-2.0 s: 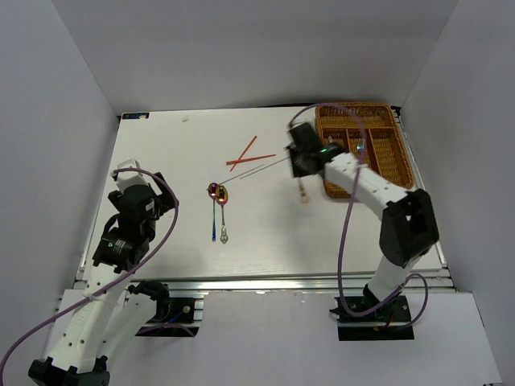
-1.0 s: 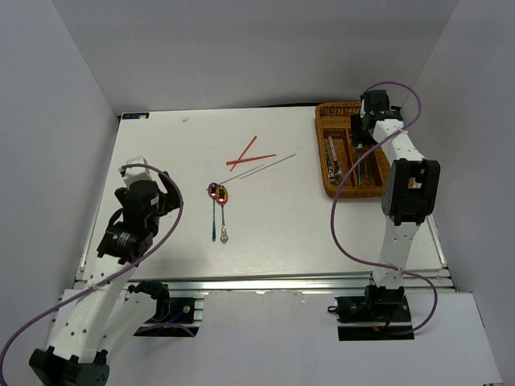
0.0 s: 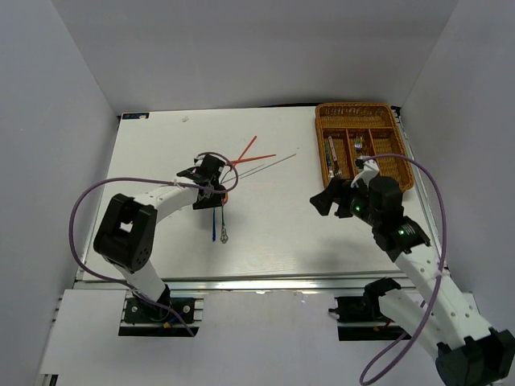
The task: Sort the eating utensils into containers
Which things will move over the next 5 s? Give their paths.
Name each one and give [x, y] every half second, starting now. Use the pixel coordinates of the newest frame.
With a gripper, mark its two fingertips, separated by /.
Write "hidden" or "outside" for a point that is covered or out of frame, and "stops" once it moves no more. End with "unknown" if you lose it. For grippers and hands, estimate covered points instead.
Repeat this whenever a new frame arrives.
purple spoon with blue handle: [213, 211] [211, 212] [212, 212] [213, 212] [201, 230] [200, 232] [200, 231] [203, 226] [208, 220] [221, 213] [254, 193]
robot's left gripper: [202, 206]/[215, 205] [208, 207]/[215, 206] [211, 204]/[215, 203] [211, 206]/[211, 206] [198, 223]/[198, 223] [198, 224]/[198, 224] [199, 223]/[201, 222] [202, 222]/[202, 222] [209, 210]/[209, 210] [223, 201]/[223, 201] [204, 194]/[229, 187]
robot's right gripper: [311, 199]/[331, 198] [311, 208]/[331, 206] [312, 208]/[331, 205] [310, 206]/[330, 204] [294, 219]/[314, 215] [286, 228]/[307, 222] [287, 225]/[308, 218] [278, 229]/[295, 221] [243, 248]/[256, 240] [214, 229]/[224, 224] [232, 219]/[232, 219]

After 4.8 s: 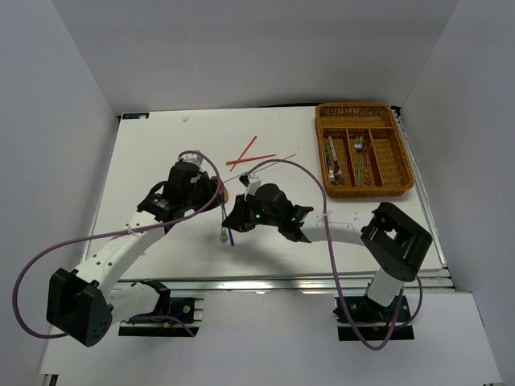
purple spoon with blue handle: [223, 211] [307, 163] hidden [386, 158] stops
ornate gold spoon: [222, 213] [222, 213] [222, 213] [222, 213] [222, 213] [222, 213] [223, 213] [227, 217] [235, 211] [243, 202] [265, 193]
robot's left gripper: [223, 200]/[223, 200] [178, 181]/[207, 174] [169, 208]/[197, 204] [173, 205]/[201, 201] [186, 206]/[213, 202] [213, 212]/[226, 211] [222, 212]/[225, 212] [225, 216]/[225, 216] [242, 200]/[242, 200] [245, 198]/[245, 198] [224, 185]/[247, 178]
robot's right gripper: [221, 223]/[221, 223] [279, 179]/[279, 179] [386, 149]/[386, 149] [387, 160]/[397, 160] [377, 128]/[405, 129] [320, 179]/[341, 177] [323, 200]/[343, 195] [303, 217]/[316, 212] [257, 234]/[269, 229] [234, 212]/[245, 210] [264, 203]/[264, 203]

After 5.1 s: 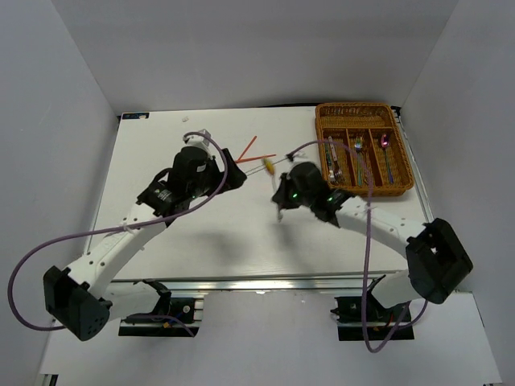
ornate gold spoon: [274, 190] [361, 163] [385, 154] [388, 156] [382, 158] stops
robot's left gripper: [220, 182]/[244, 176] [189, 213]/[216, 211] [198, 209]/[224, 210] [199, 209]/[225, 210] [200, 201]/[227, 201] [229, 153]/[252, 162] [239, 140]/[256, 149] [251, 151]/[265, 159] [269, 152]/[280, 160] [277, 160]/[284, 165] [282, 166]/[282, 166]
robot's right gripper: [273, 198]/[273, 198] [384, 158]/[384, 158] [389, 153]/[389, 153] [388, 157]/[396, 155] [354, 129]/[380, 129] [328, 179]/[347, 175] [323, 208]/[340, 204] stops

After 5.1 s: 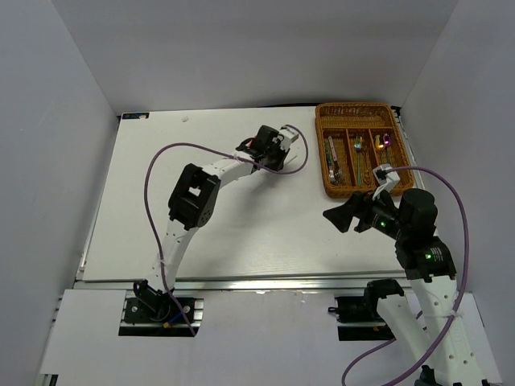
white chopstick: [273, 172] [278, 195] [275, 201] [289, 200] [293, 201] [290, 200] [313, 162] [343, 123] [355, 107] [354, 122] [354, 127]
robot's left gripper: [282, 168]/[282, 168] [281, 195]/[281, 195] [279, 193]/[279, 193] [293, 192]/[293, 192] [299, 193]/[299, 193] [295, 180]/[306, 183] [230, 176]/[259, 177] [240, 202]/[266, 206] [240, 205]/[266, 209] [231, 203]/[257, 206] [228, 190]/[254, 191]
robot's right gripper: [323, 212]/[341, 206] [323, 210]/[342, 207] [321, 210]/[339, 215] [314, 189]/[325, 201] [303, 179]/[312, 187] [302, 177]/[302, 177] [357, 117]/[357, 117] [376, 105]/[376, 105] [377, 98]/[378, 101] [381, 91]/[388, 109] [371, 97]/[385, 113]

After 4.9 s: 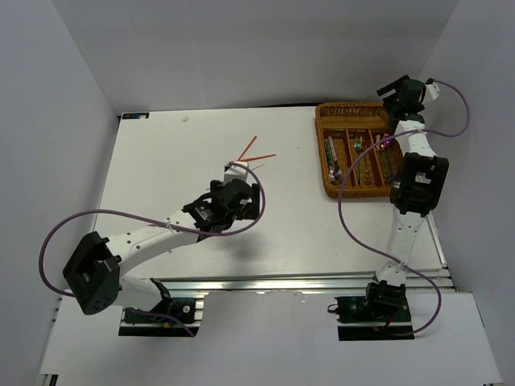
white chopstick: [235, 177] [235, 177] [235, 177] [236, 178] [247, 185] [254, 192] [267, 212] [276, 215] [285, 207] [290, 209] [328, 134]
robot's left gripper: [228, 201]/[255, 204] [228, 161]/[249, 165] [218, 174]/[232, 180] [228, 182]/[232, 184] [243, 194]/[248, 196] [249, 200]/[249, 200] [266, 223]/[266, 223] [274, 221]/[274, 221] [283, 214]/[283, 214] [277, 195]/[293, 200] [218, 180]/[246, 185]
robot's right gripper: [382, 89]/[393, 107] [314, 130]/[335, 135] [316, 156]/[337, 156] [314, 160]/[336, 159] [317, 159]/[339, 157] [327, 158]/[346, 162] [303, 183]/[316, 193] [299, 185]/[312, 198] [286, 194]/[299, 206] [287, 196]/[287, 196] [345, 108]/[345, 108]

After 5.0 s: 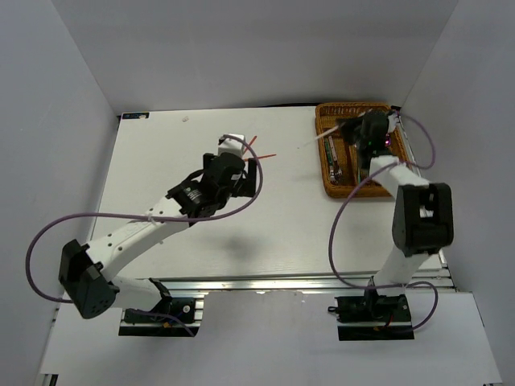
white chopstick: [330, 131] [352, 103] [352, 109] [351, 114] stops
orange chopstick: [251, 159] [251, 159] [251, 159] [251, 159] [251, 159] [251, 159] [251, 159] [251, 159] [252, 163] [257, 177] [271, 203]
robot's left gripper: [223, 176]/[252, 181] [211, 198]/[237, 205] [214, 200]/[241, 209] [220, 187]/[247, 194] [225, 145]/[252, 148] [241, 140]/[257, 148] [249, 147]/[258, 156] [247, 151]/[255, 160] [248, 159]/[254, 166] [256, 177]/[256, 177] [264, 203]/[264, 203]
robot's right gripper: [338, 121]/[338, 121] [361, 97]/[361, 97] [358, 97]/[368, 109] [381, 72]/[398, 88] [363, 123]/[371, 129] [339, 161]/[349, 164] [331, 173]/[341, 175] [327, 176]/[337, 177] [325, 177]/[334, 177] stops

